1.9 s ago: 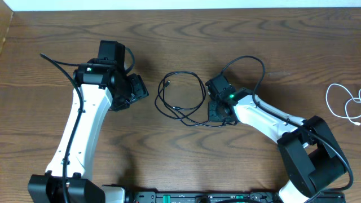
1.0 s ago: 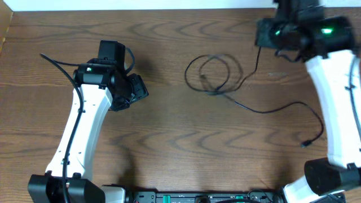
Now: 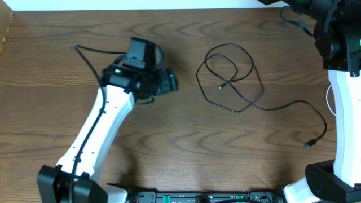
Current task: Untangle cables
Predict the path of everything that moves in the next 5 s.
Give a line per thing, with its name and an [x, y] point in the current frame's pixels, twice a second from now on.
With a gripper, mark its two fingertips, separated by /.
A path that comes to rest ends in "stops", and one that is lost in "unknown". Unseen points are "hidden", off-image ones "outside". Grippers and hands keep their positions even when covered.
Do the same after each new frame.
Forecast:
black USB cable: [231, 80] [224, 73] [224, 73] [224, 73] [224, 73] [224, 73] [224, 73] [224, 73] [223, 74] [220, 73] [225, 52]
robot's left gripper: [156, 88]/[176, 83] [163, 96]/[184, 93] [145, 98]/[167, 93] [145, 99]/[167, 94] stops
robot's right gripper: outside [247, 6]/[252, 6] [236, 56]/[249, 57] [242, 70]/[256, 72] [252, 84]/[266, 86] [244, 85]/[262, 89] [239, 86]/[253, 92] [240, 89]/[248, 93] [241, 96]/[241, 97] [236, 91]/[236, 91] [236, 24]/[236, 24]

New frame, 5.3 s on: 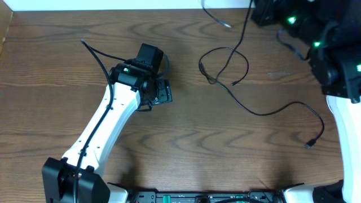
black USB cable: [228, 38] [251, 33] [284, 31] [334, 69] [340, 86] [339, 91] [334, 91] stops
robot's right gripper: outside outside outside outside outside outside [358, 67]/outside [352, 63]/outside [357, 65]/[357, 65] [345, 100]/[345, 100] outside

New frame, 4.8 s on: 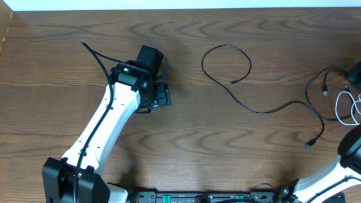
white cable: [353, 109] [353, 109] [353, 109] [352, 109] [341, 98] stops
robot's right gripper: [360, 82]/[360, 82] outside outside [346, 104]/[346, 104] [337, 71]/[344, 78] [296, 73]/[311, 79] [234, 80]/[250, 74] [223, 98]/[235, 89] [225, 104]/[234, 98] [220, 110]/[221, 109] [223, 108]/[223, 108]

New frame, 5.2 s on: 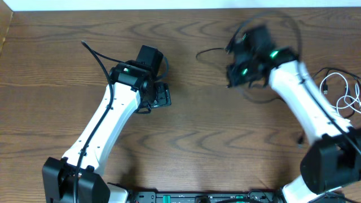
thin black cable: [252, 87] [243, 79] [236, 77] [236, 77] [236, 77] [233, 71] [244, 56] [262, 61] [257, 76] stops
robot's right gripper: [229, 76]/[229, 76] outside [279, 44]/[296, 42] [248, 95]/[264, 86] [247, 100]/[260, 93] [255, 103]/[255, 103] [254, 64]/[254, 64] outside [336, 35]/[351, 39] [247, 58]/[264, 52] [228, 74]/[241, 67]

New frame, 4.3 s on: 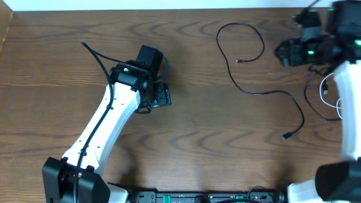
thin black cable: [257, 76] [257, 76] [257, 76] [257, 76] [256, 78] [241, 84] [221, 91] [213, 96] stops
robot's right gripper: [276, 52]/[294, 49] [230, 67]/[246, 58] [225, 71]/[237, 66] [225, 70]/[236, 66] [226, 76]/[226, 76] [225, 72]/[225, 72] [314, 13]/[314, 13] [272, 59]/[286, 60] [233, 86]/[249, 89] [227, 95]/[240, 100] [229, 102]/[233, 104]

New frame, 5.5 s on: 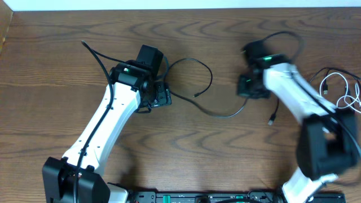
thin black cable: [218, 92] [283, 85] [289, 83] [284, 94] stops
robot's right gripper: [250, 93]/[250, 93] outside outside [287, 54]/[309, 58] [237, 100]/[252, 93] [236, 116]/[249, 106] [248, 107]/[248, 107] [300, 77]/[300, 77] [289, 56]/[303, 57] [279, 73]/[289, 74] [282, 81]/[282, 81]

